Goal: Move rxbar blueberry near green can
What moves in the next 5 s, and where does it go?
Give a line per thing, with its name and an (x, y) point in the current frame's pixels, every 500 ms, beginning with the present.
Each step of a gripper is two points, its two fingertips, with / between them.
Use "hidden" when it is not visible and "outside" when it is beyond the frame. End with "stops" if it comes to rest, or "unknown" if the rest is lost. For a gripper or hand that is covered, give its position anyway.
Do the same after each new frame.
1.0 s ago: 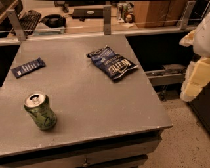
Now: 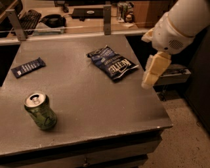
robot gripper with yellow fingers: (145, 86)/(143, 39) (116, 79)/(114, 37) (104, 77)/(103, 37) (96, 70)/(95, 32) (74, 65)/(75, 30) (55, 66)/(58, 33) (44, 70)/(49, 38) (34, 74)/(40, 44) (28, 76)/(35, 47) (28, 75)/(33, 53) (28, 73)/(31, 59)

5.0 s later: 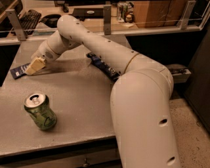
dark blue RXBAR snack bar: (28, 69) (30, 67) (36, 65) (47, 67) (57, 70) (64, 75) (63, 85) (60, 91) (59, 94) (60, 92) (65, 95)
robot gripper with yellow fingers: (28, 73)/(31, 59) (29, 70)/(32, 61) (35, 68)/(38, 59) (47, 71)/(48, 61) (58, 73)/(58, 62) (66, 78)/(65, 66) (67, 88)/(65, 74) (63, 94)/(61, 80) (62, 98)/(60, 82) (63, 97)/(60, 77) (67, 103)/(62, 67)

